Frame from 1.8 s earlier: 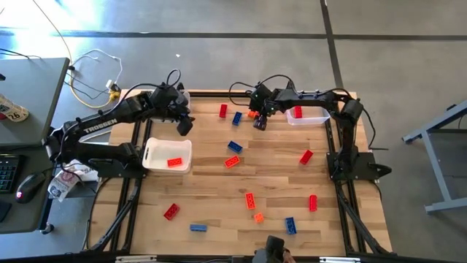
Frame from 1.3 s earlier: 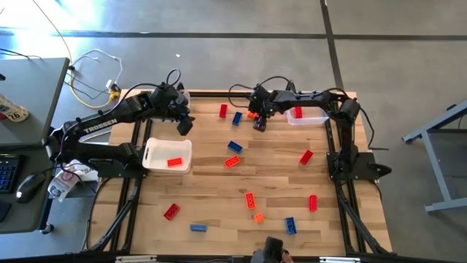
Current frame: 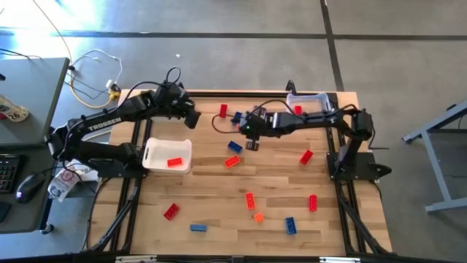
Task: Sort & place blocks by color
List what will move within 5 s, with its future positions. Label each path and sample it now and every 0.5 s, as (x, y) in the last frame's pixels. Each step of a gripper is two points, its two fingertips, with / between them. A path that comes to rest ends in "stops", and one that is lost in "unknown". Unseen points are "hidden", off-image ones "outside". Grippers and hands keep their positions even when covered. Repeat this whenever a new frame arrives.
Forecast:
long orange brick: (240, 127) (229, 126) (224, 120) (220, 115) (219, 115) (219, 115) (210, 117) (192, 130) (175, 146) (173, 154) (173, 154)
robot's left gripper: (194, 109)/(201, 114) (199, 111)/(205, 116) (207, 110)/(212, 115) (212, 109)/(217, 115) (219, 114)/(223, 119) (221, 114)/(222, 116) (210, 117)/(211, 119) (191, 132)/(192, 135) (173, 146)/(174, 149) (167, 155)/(169, 158) (167, 154)/(169, 158)
robot's right gripper: (246, 130)/(247, 125) (233, 129)/(233, 124) (222, 120)/(223, 115) (221, 118)/(222, 113) (222, 117)/(223, 112) (222, 117)/(223, 111) (226, 128)/(228, 117) (225, 141)/(227, 130) (231, 141)/(234, 131) (232, 147)/(235, 138) (234, 153)/(236, 144)

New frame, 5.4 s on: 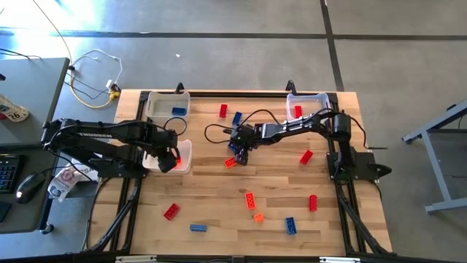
dark blue brick: (235, 147) (235, 145) (236, 144) (230, 139) (217, 126) (213, 126) (211, 124) (209, 121) (205, 115) hidden hidden
robot's left gripper: (167, 153)/(170, 158) (168, 149)/(172, 155) (178, 142)/(182, 148) (190, 126)/(195, 133) (198, 117)/(203, 122) (209, 122)/(213, 127) (214, 123)/(217, 128) (215, 124)/(216, 126) (203, 114)/(204, 116) (181, 102)/(184, 104) (175, 100)/(178, 102)
robot's right gripper: (235, 153)/(237, 144) (238, 151)/(240, 145) (239, 149)/(240, 144) (232, 143)/(233, 139) (221, 129)/(222, 124) (217, 129)/(216, 123) (217, 127)/(217, 122) (218, 130)/(218, 121) (230, 132)/(231, 122) (244, 138)/(245, 128) (264, 142)/(265, 133)

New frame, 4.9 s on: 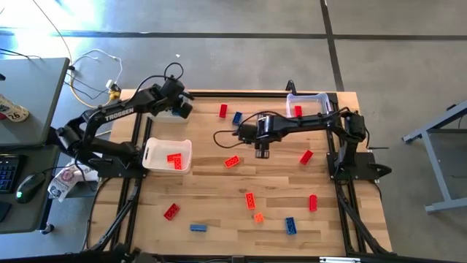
robot's left gripper: (175, 99)/(178, 101) (174, 103)/(177, 105) (173, 103)/(178, 107) (173, 102)/(179, 107) (173, 102)/(179, 107) (173, 102)/(179, 107) (173, 102)/(179, 107) (173, 102)/(179, 107) (173, 102)/(179, 107) (177, 105)/(183, 110) (184, 106)/(190, 112)
robot's right gripper: (260, 141)/(261, 132) (283, 144)/(283, 135) (295, 146)/(295, 136) (308, 147)/(307, 137) (316, 153)/(312, 144) (309, 160)/(303, 152) (310, 162)/(304, 154) (309, 163)/(304, 156) (303, 159)/(301, 154) (287, 145)/(287, 140) (284, 124)/(285, 120)

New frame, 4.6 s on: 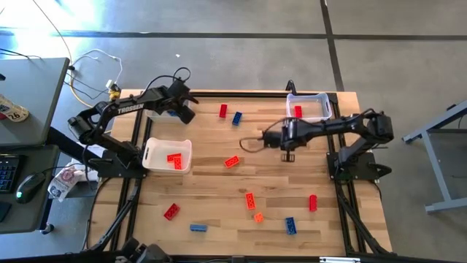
robot's left gripper: (178, 105)/(184, 111) (186, 106)/(191, 113) (196, 118)/(200, 126) (202, 144)/(203, 152) (201, 162)/(200, 171) (197, 177)/(195, 186) (192, 186)/(191, 195) (189, 193)/(187, 202) (191, 205)/(190, 215) (195, 215)/(193, 225) (197, 221)/(195, 231)
robot's right gripper: (286, 141)/(286, 137) (285, 119)/(286, 114) (295, 103)/(298, 100) (301, 106)/(305, 103) (305, 107)/(309, 104) (303, 107)/(310, 104) (301, 103)/(309, 100) (291, 104)/(300, 101) (285, 107)/(294, 105) stops

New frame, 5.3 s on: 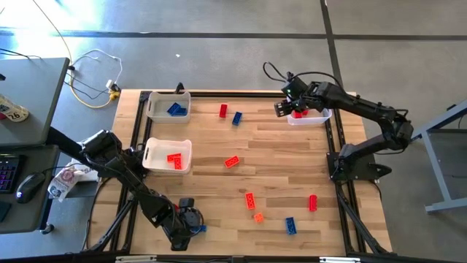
light blue brick: (198, 228) (201, 225) (204, 221) (207, 190) (202, 155) (192, 118) (182, 102) hidden hidden hidden hidden
robot's left gripper: (197, 224)/(196, 233) (198, 222)/(197, 230) (202, 219)/(201, 222) (207, 193)/(207, 196) (203, 154)/(204, 157) (190, 118)/(191, 121) (173, 102)/(176, 104) (171, 106)/(174, 107) (172, 108)/(177, 111) (179, 113)/(184, 117) (185, 118)/(190, 122)
robot's right gripper: (284, 108)/(293, 105) (281, 112)/(289, 109) (274, 125)/(282, 120) (269, 146)/(276, 139) (267, 167)/(270, 158) (263, 179)/(264, 169) (261, 183)/(261, 172) (265, 195)/(264, 185) (267, 210)/(265, 200) (265, 215)/(263, 205) (260, 223)/(256, 212)

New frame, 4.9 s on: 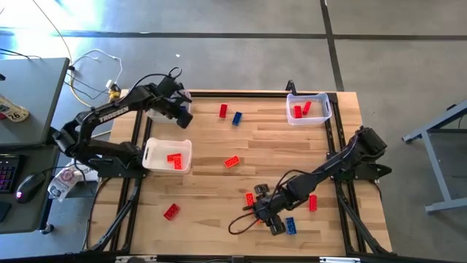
small square orange brick: (258, 218) hidden hidden hidden (237, 194) (227, 177) (220, 161) (215, 151) (213, 149) stops
robot's left gripper: (184, 117)/(189, 121) (187, 124)/(192, 129) (189, 126)/(193, 132) (189, 126)/(193, 131) (192, 125)/(195, 132) (196, 130)/(197, 138) (200, 136)/(200, 144) (206, 146)/(203, 156) (209, 143)/(207, 153) (211, 142)/(209, 153) (213, 143)/(212, 153)
robot's right gripper: (260, 221)/(256, 211) (259, 224)/(255, 213) (261, 224)/(257, 214) (259, 221)/(258, 216) (247, 207)/(247, 201) (228, 182)/(227, 176) (218, 165)/(218, 159) (214, 156)/(214, 150) (211, 154)/(212, 148) stops

